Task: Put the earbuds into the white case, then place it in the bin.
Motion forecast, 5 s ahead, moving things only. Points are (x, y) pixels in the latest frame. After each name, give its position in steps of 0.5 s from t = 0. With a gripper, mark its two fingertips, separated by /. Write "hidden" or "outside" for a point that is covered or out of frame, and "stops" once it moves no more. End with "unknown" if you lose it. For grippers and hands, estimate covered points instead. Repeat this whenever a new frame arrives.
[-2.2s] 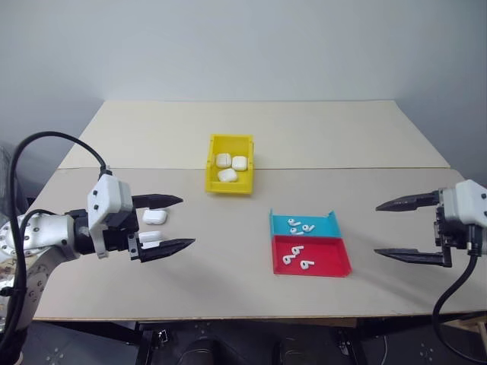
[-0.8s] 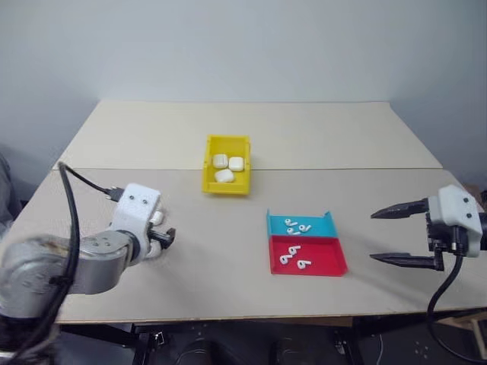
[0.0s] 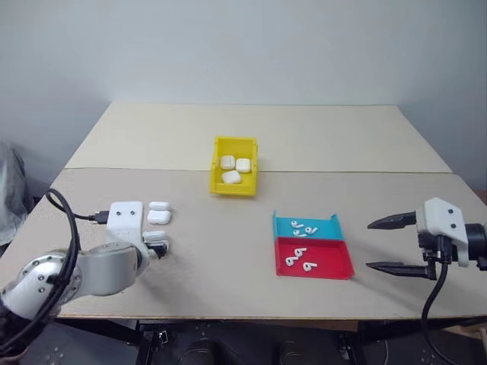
white earbud charging case: (155, 243) (155, 243) (155, 243) (155, 243) (153, 211) (188, 176) (240, 213) (231, 250) (229, 254) stops
left gripper: (126, 245)/(164, 248) (133, 243)/(170, 245) (139, 243)/(175, 245) (141, 245)/(171, 246) (140, 215)/(168, 217) (176, 176)/(203, 187) (231, 203)/(255, 228) (225, 235)/(247, 268) (224, 240)/(246, 272) stops
right gripper: (367, 227)/(365, 264) (369, 228)/(366, 265) (370, 228)/(366, 265) (369, 228)/(366, 266) (369, 224)/(365, 262) (357, 216)/(355, 256) (332, 224)/(334, 264) (315, 246)/(316, 279) (310, 252)/(314, 275) (307, 255)/(310, 271) (306, 256)/(309, 270)

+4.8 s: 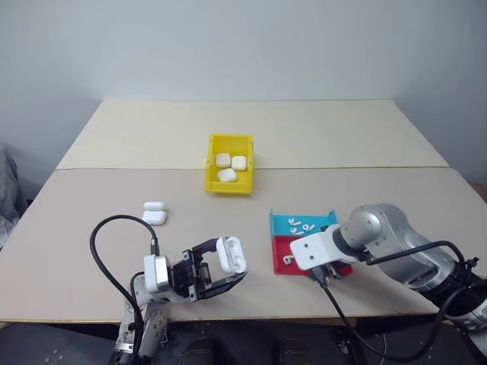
white earbud charging case: (231, 255) (232, 255) (233, 255) (234, 255) (234, 255) (235, 255) (235, 253) (247, 228) (256, 226) stops
white earbud: hidden hidden hidden hidden hidden hidden hidden (306, 176) (282, 188) (266, 206) (260, 216)
left gripper: (226, 240)/(247, 272) (227, 241)/(248, 272) (228, 241)/(248, 272) (228, 242)/(249, 272) (229, 241)/(249, 272) (229, 241)/(249, 271) (230, 239)/(249, 270) (242, 213)/(264, 248) (252, 210)/(272, 250) stops
right gripper: (306, 256)/(309, 270) (306, 257)/(309, 269) (305, 257)/(308, 269) (305, 257)/(308, 268) (304, 259)/(307, 268) (305, 260)/(307, 267) (306, 259)/(308, 266) (303, 187)/(301, 199) (277, 181)/(275, 196) (261, 197)/(259, 213) (257, 203)/(255, 223)

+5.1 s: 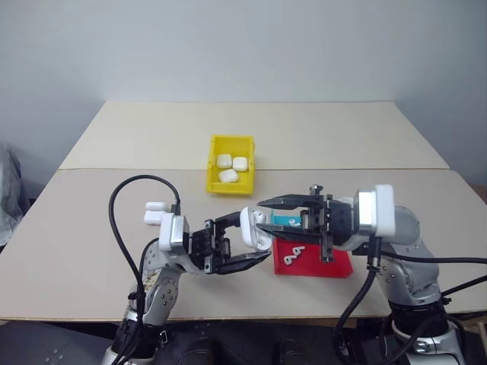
white earbud charging case: (256, 228) (247, 239) (236, 251) (227, 261) (227, 261) (227, 261) (228, 257) (239, 235) (268, 203) (274, 204) (274, 204)
white earbud: (259, 217) (251, 228) (239, 241) (229, 251) (229, 251) (229, 251) (230, 247) (241, 225) (270, 193) (277, 193) (276, 193)
white earbud: hidden hidden hidden (305, 227) (304, 227) (303, 227) (302, 224) (308, 205) (321, 166) (298, 189) (290, 203)
left gripper: (252, 214)/(272, 252) (244, 224)/(262, 260) (234, 236)/(248, 270) (225, 246)/(237, 278) (225, 246)/(237, 278) (225, 246)/(237, 278) (226, 243)/(238, 275) (236, 222)/(250, 254) (263, 192)/(283, 227) (269, 192)/(289, 230) (269, 193)/(290, 230)
right gripper: (256, 204)/(255, 225) (271, 208)/(272, 227) (289, 213)/(293, 228) (302, 218)/(308, 229) (301, 221)/(306, 231) (300, 223)/(304, 231) (300, 221)/(304, 228) (307, 200)/(306, 211) (319, 161)/(312, 176) (298, 184)/(291, 199) (291, 197)/(284, 213)

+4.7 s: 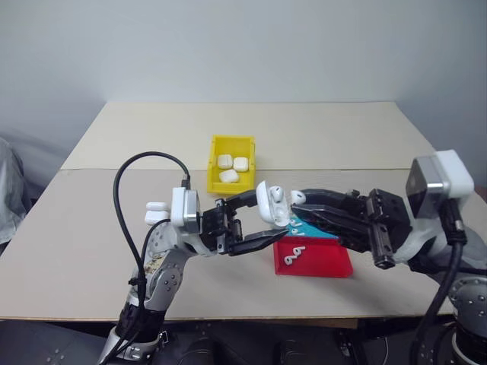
white earbud charging case: (273, 204) (274, 204) (272, 203) (270, 202) (279, 214) (281, 212) (269, 195) (249, 148) (244, 157) (239, 166) (237, 172)
white earbud: (276, 193) (276, 193) (274, 193) (272, 192) (282, 206) hidden hidden hidden hidden hidden hidden
white earbud: (298, 198) (285, 207) (282, 209) (279, 211) (286, 221) hidden hidden hidden hidden hidden hidden
left gripper: (269, 192)/(289, 230) (269, 193)/(290, 230) (267, 193)/(288, 228) (266, 192)/(285, 226) (276, 201)/(289, 233) (277, 198)/(291, 229) (262, 185)/(279, 211) (238, 141)/(259, 157) (223, 162)/(240, 184) (207, 184)/(221, 210) (186, 209)/(196, 242)
right gripper: (298, 192)/(290, 207) (287, 200)/(280, 217) (297, 194)/(291, 216) (307, 187)/(302, 215) (278, 186)/(277, 193) (261, 200)/(260, 203) (274, 184)/(273, 187) (294, 168)/(294, 171) (316, 185)/(316, 187) (338, 201)/(338, 204) (363, 219)/(362, 221)

